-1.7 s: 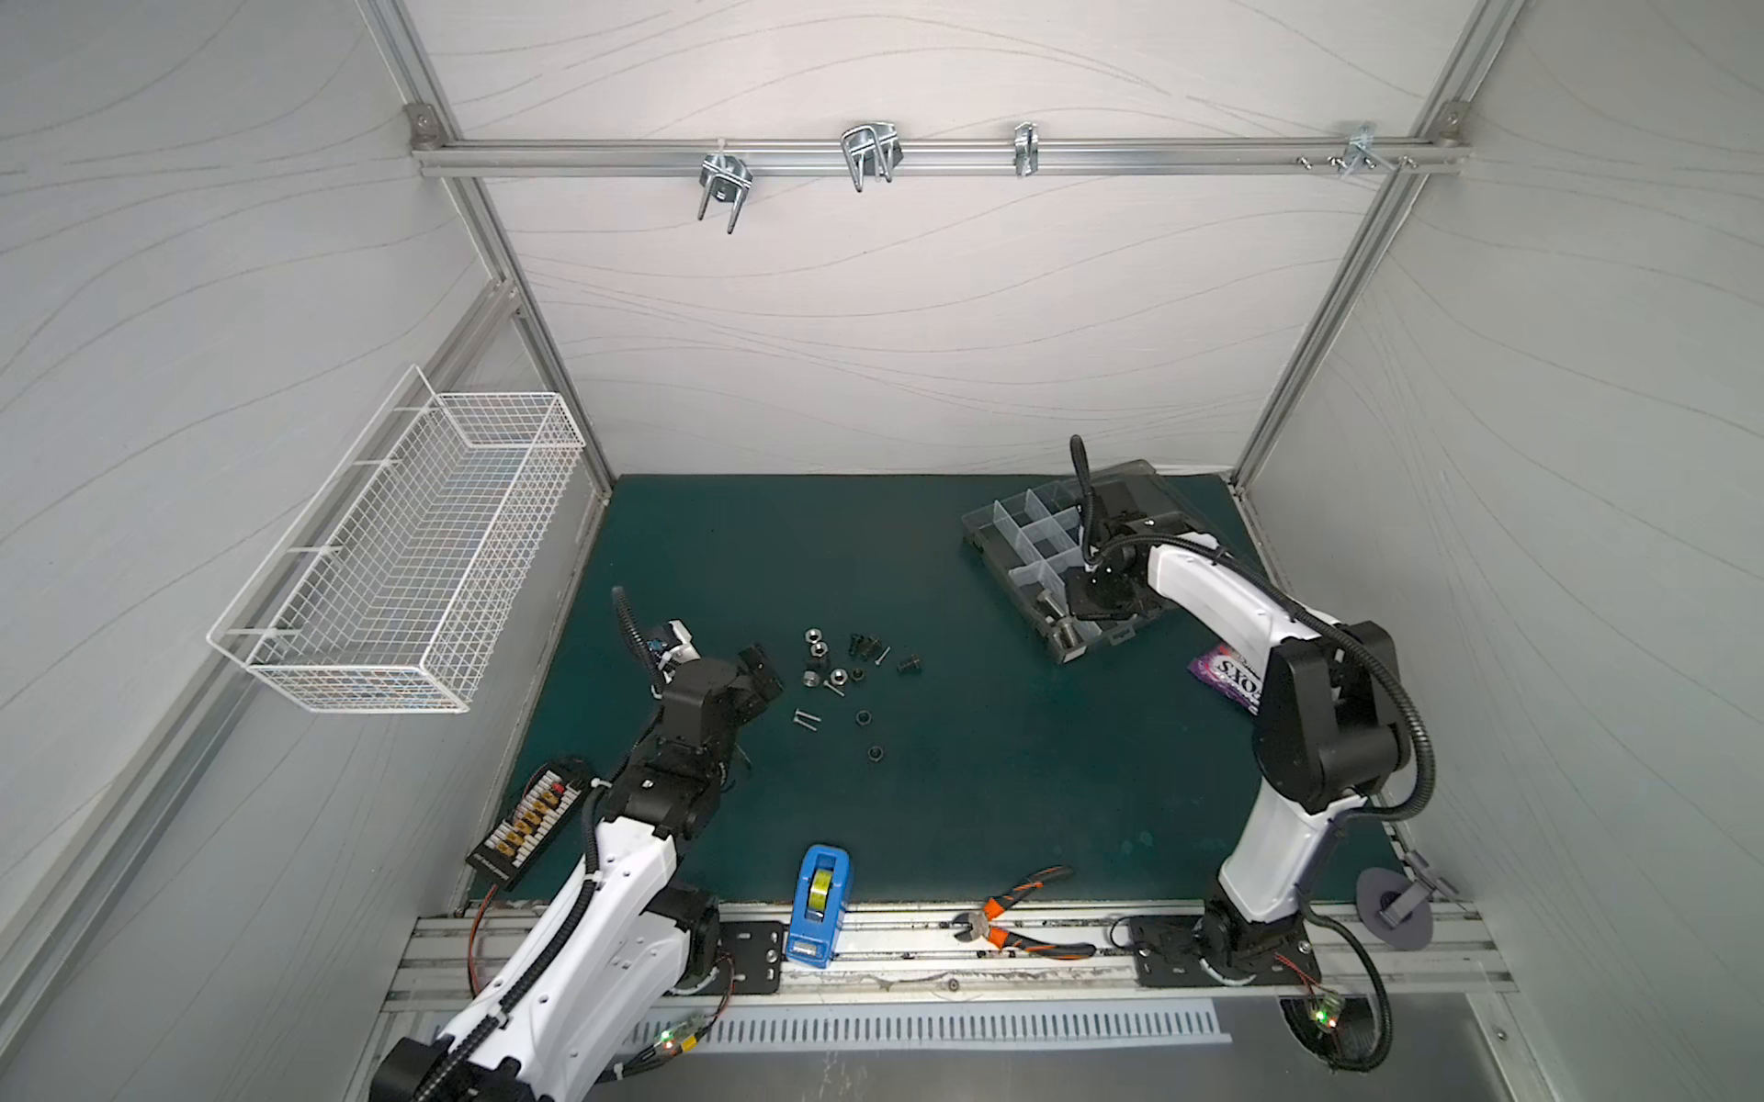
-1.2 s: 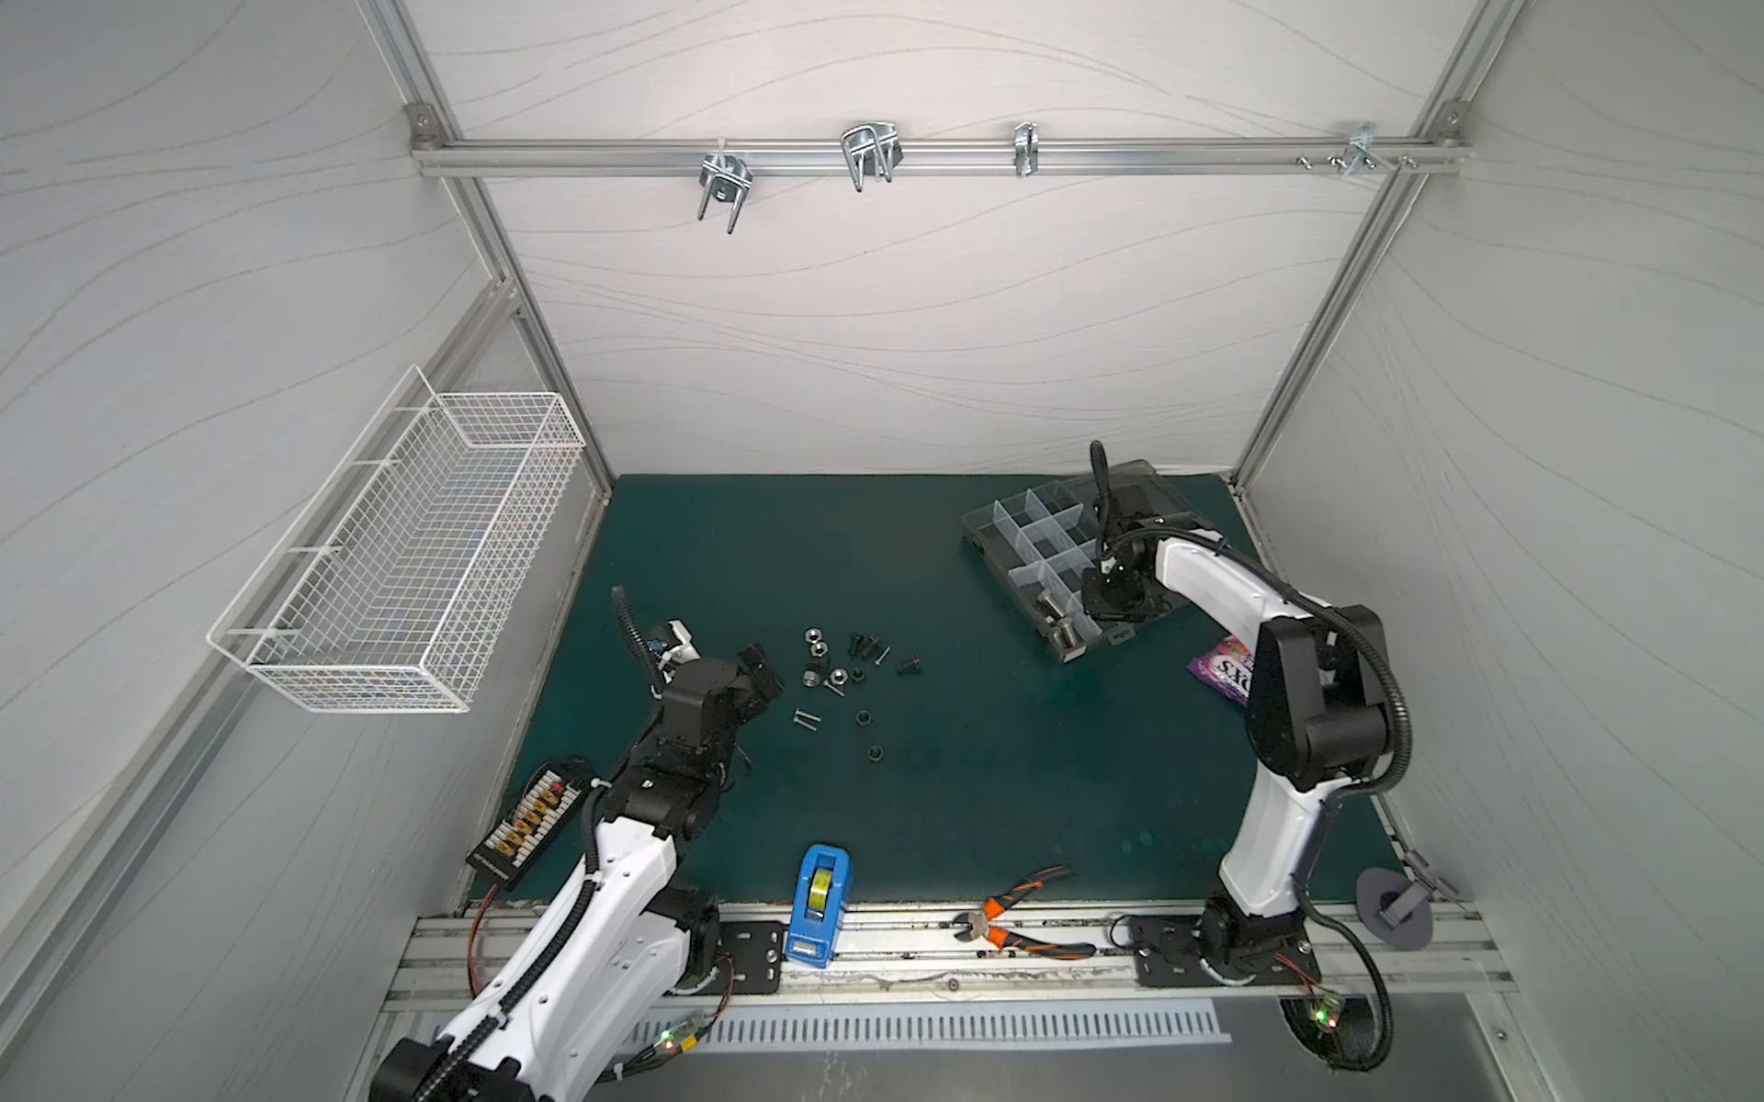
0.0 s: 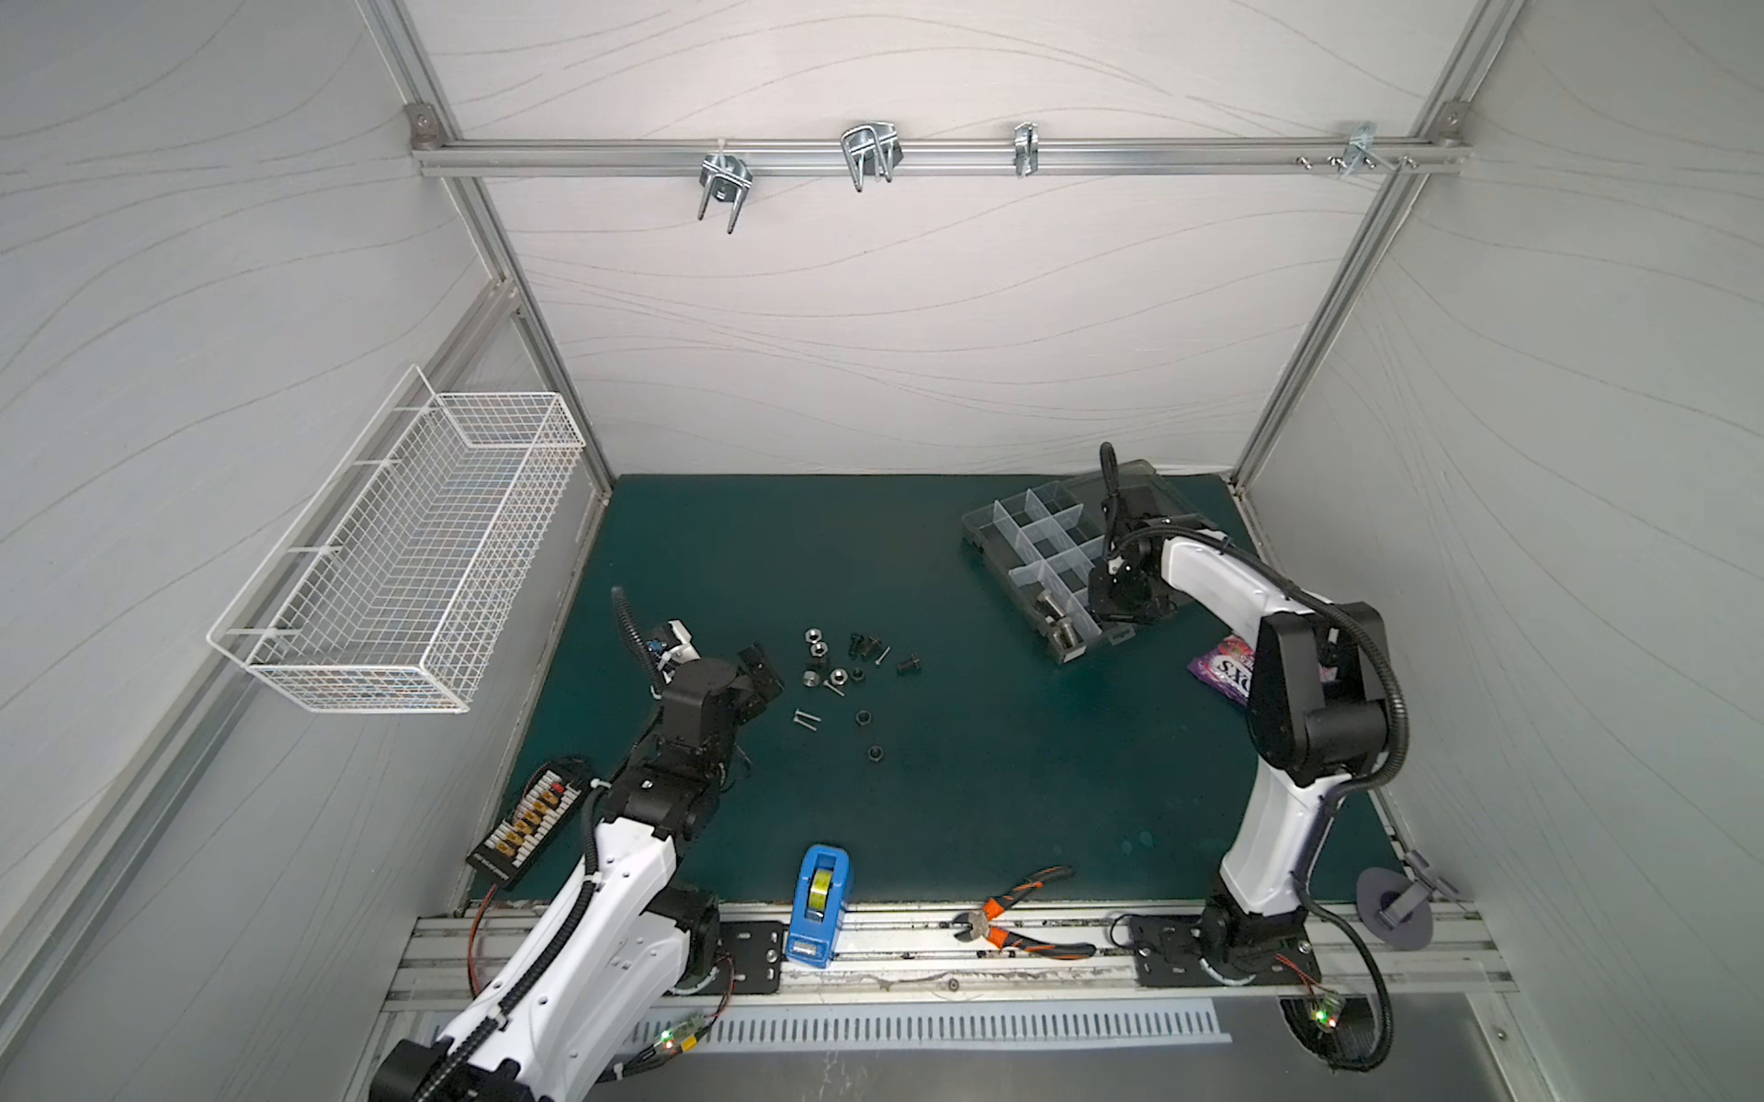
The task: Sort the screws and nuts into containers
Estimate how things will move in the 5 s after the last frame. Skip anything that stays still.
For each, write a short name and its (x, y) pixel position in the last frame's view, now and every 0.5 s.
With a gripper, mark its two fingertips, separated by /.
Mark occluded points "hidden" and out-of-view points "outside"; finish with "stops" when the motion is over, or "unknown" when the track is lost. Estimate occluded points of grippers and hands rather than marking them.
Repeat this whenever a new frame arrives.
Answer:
right gripper: (1108, 614)/(1122, 603) (1039, 643)/(1053, 631) (970, 672)/(984, 658) (927, 704)/(941, 691) (883, 736)/(899, 723) (865, 758)/(882, 744) (868, 758)/(879, 747) (868, 758)/(879, 747) (904, 722)/(915, 711) (970, 665)/(980, 654) (1031, 633)/(1040, 623)

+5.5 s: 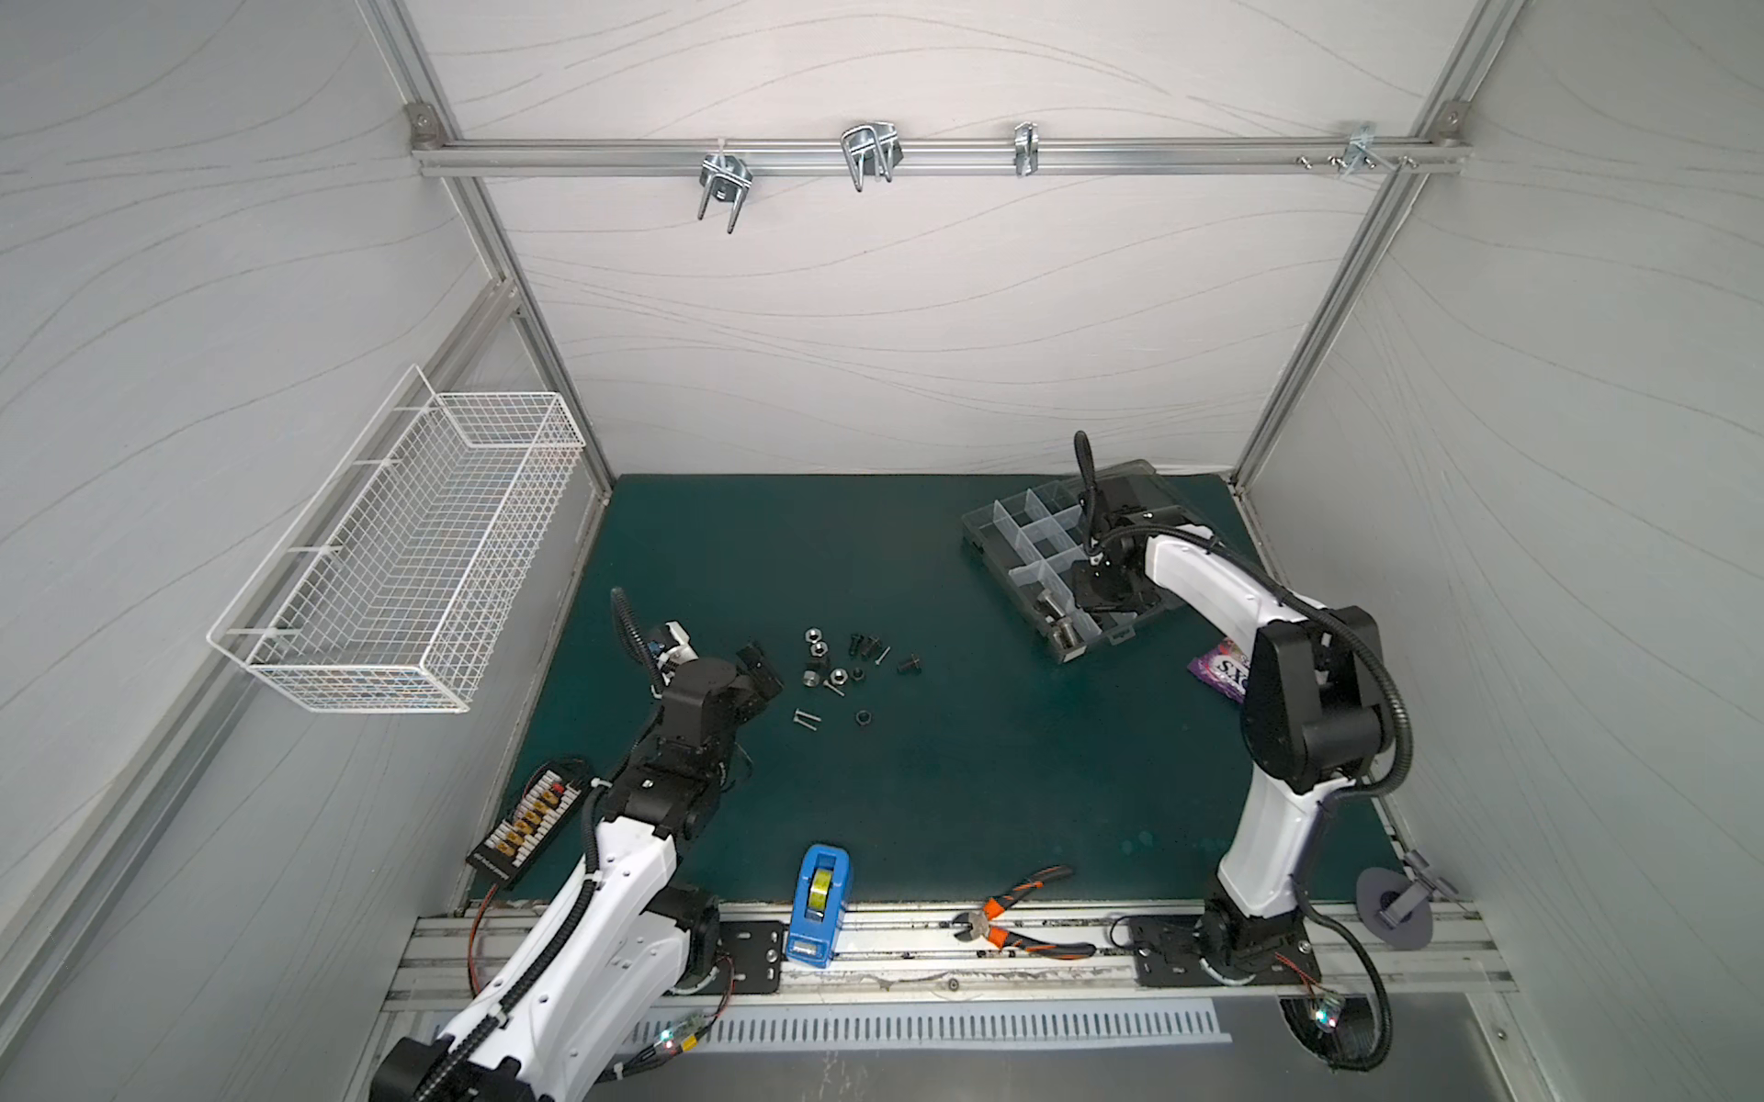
left gripper: (758, 645)/(777, 675) (758, 645)/(777, 675) (758, 645)/(777, 675) (758, 645)/(777, 675) (758, 645)/(777, 675) (752, 650)/(772, 680) (745, 656)/(766, 687) (737, 663)/(759, 693) (733, 670)/(755, 703) stops
right gripper: (1092, 601)/(1100, 592) (1088, 603)/(1097, 594) (1087, 603)/(1099, 592) (1084, 601)/(1097, 590) (1057, 604)/(1071, 593) (991, 645)/(1006, 633) (938, 680)/(953, 667) (884, 715)/(901, 701) (859, 722)/(875, 708) stops

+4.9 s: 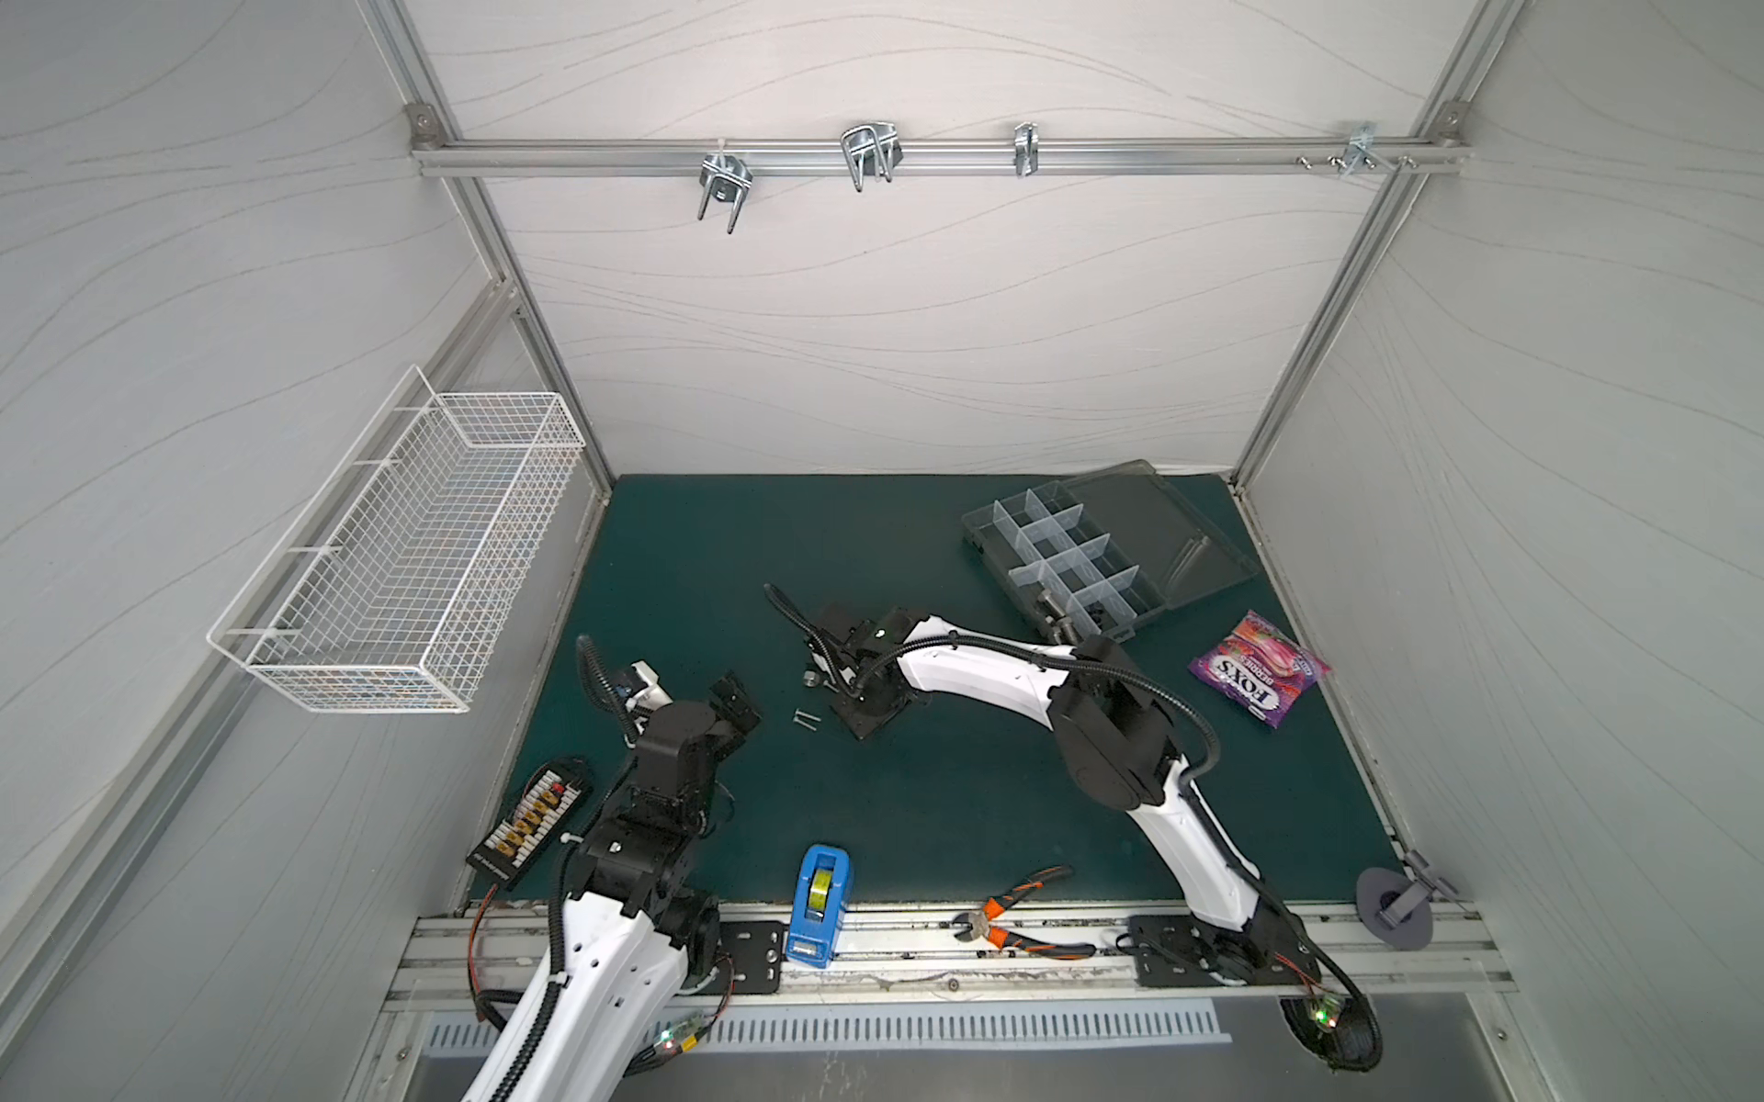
right gripper: (857, 722)/(868, 711) (857, 722)/(868, 711) (857, 722)/(868, 711) (857, 722)/(868, 711) (870, 718)/(881, 707) (912, 678)/(923, 667) (1009, 612)/(1020, 601) (1089, 595)/(1100, 587) (1100, 609)/(1111, 601) stops

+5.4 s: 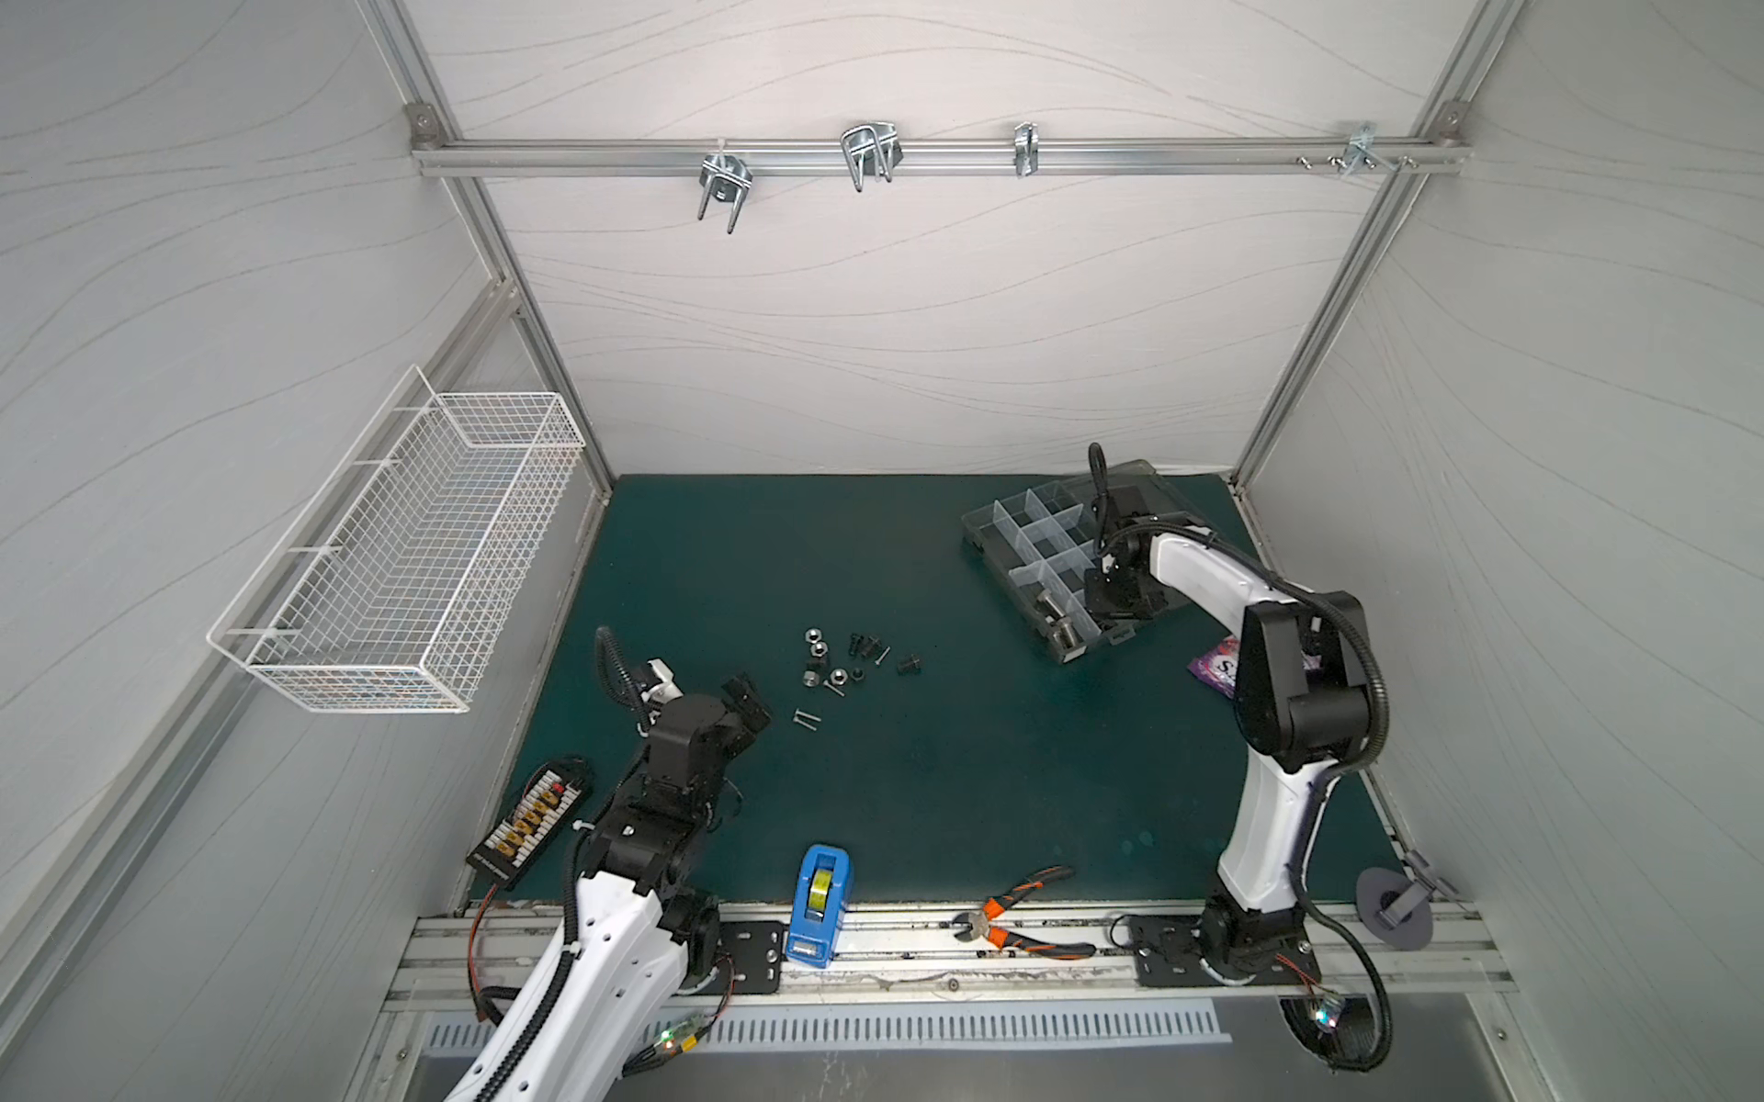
right gripper: (1102, 612)/(1116, 601) (1065, 602)/(1079, 591) (1009, 613)/(1023, 602) (946, 639)/(960, 626) (892, 665)/(906, 651) (865, 678)/(879, 664) (858, 680)/(871, 667) (853, 680)/(865, 669) (862, 686)/(873, 675) (879, 694)/(890, 683) (915, 672)/(926, 661)

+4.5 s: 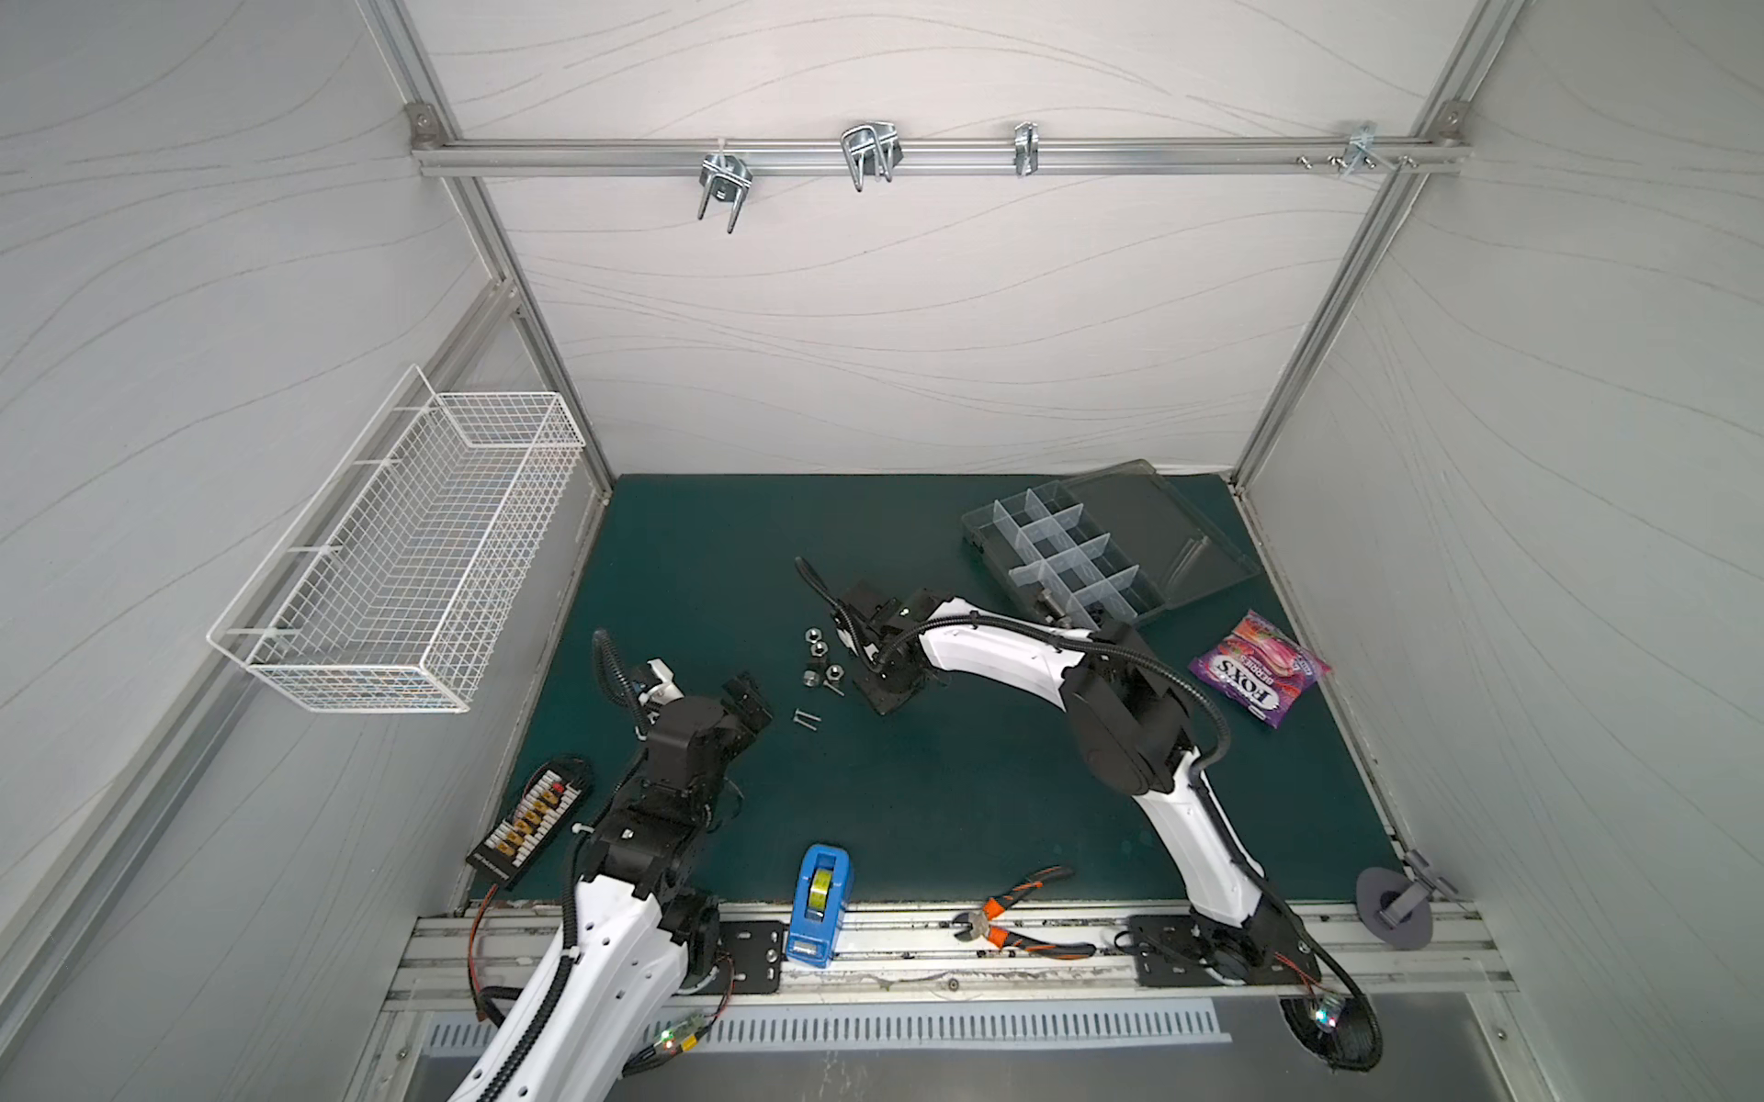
right gripper: (879, 694)/(890, 683) (915, 672)/(926, 661) (1046, 610)/(1057, 602) (1092, 604)/(1103, 596) (1097, 608)/(1110, 598) (1080, 608)/(1094, 597) (1028, 614)/(1042, 603) (967, 648)/(981, 635) (916, 673)/(929, 659) (904, 664)/(918, 650) (904, 665)/(917, 651)

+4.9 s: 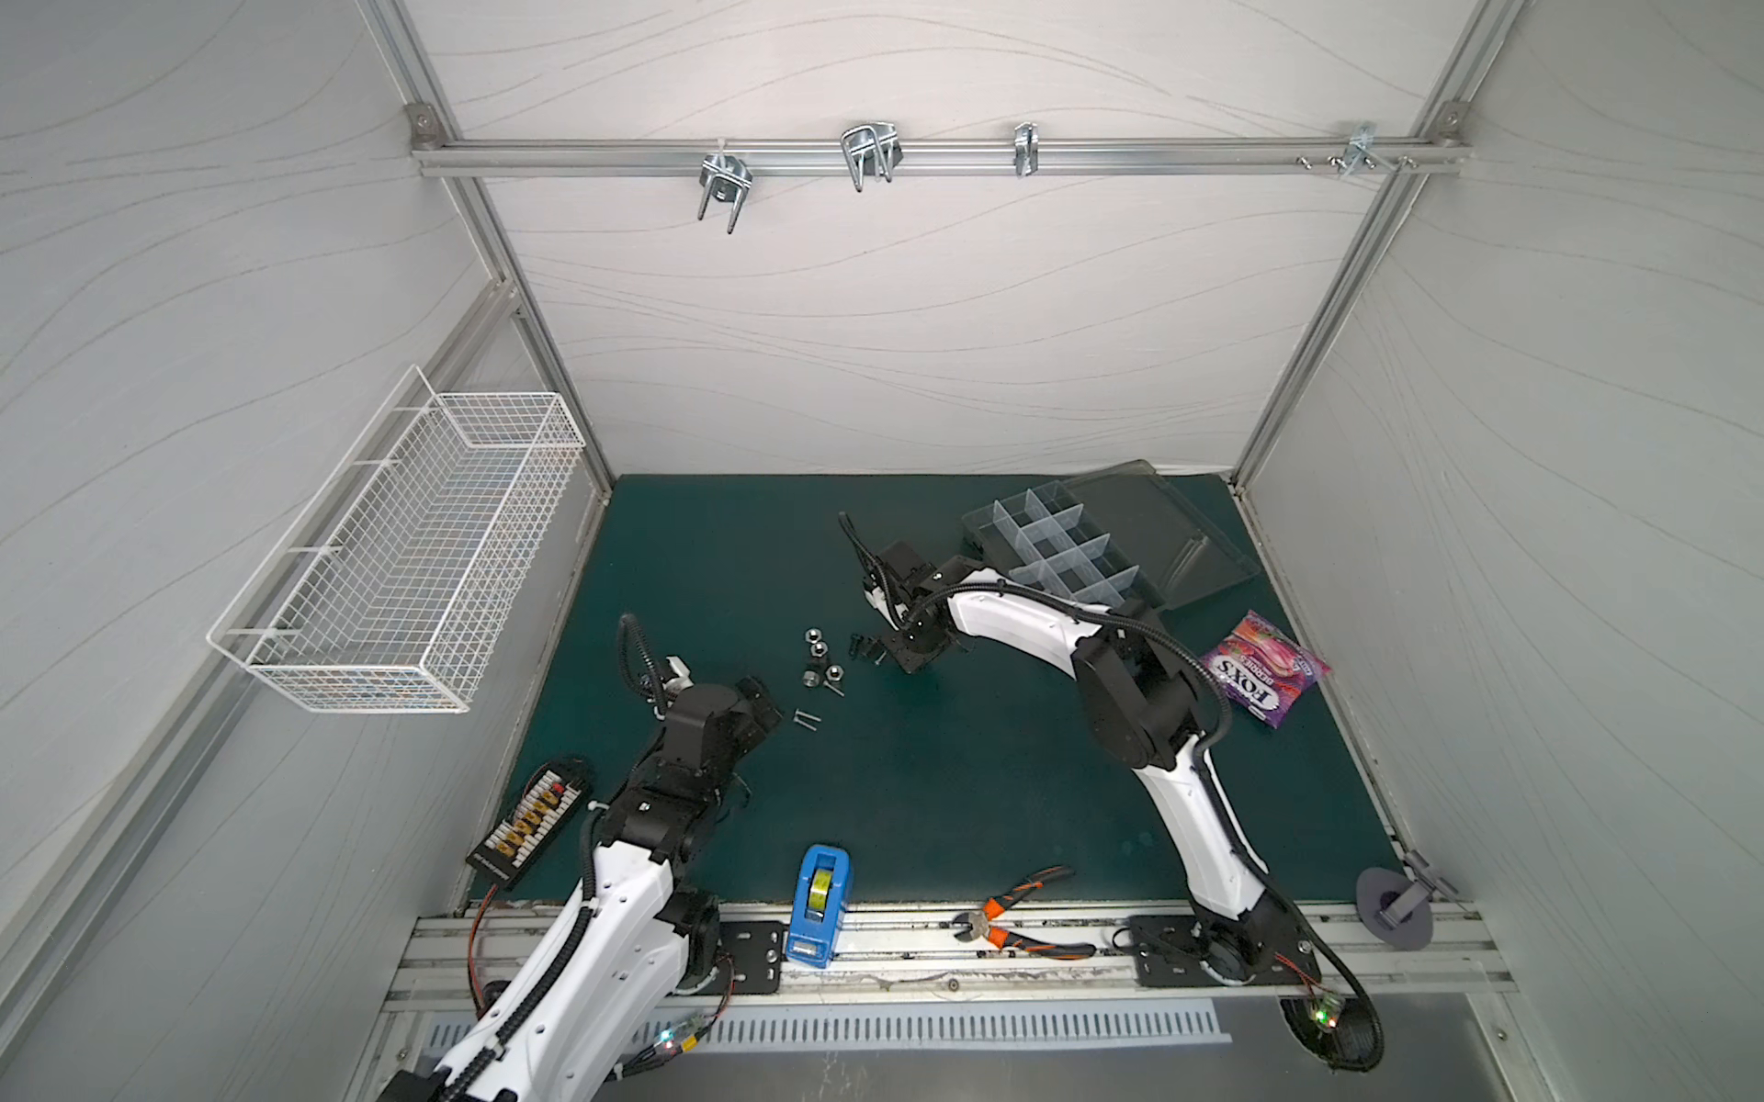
right gripper: (904, 664)/(918, 650) (904, 667)/(915, 656) (907, 667)/(915, 658) (912, 673)/(920, 665) (942, 627)/(950, 619) (979, 571)/(987, 563) (1005, 541)/(1014, 532) (1001, 545)/(1010, 536) (998, 545)/(1011, 534) (972, 560)/(986, 548) (893, 623)/(907, 609)

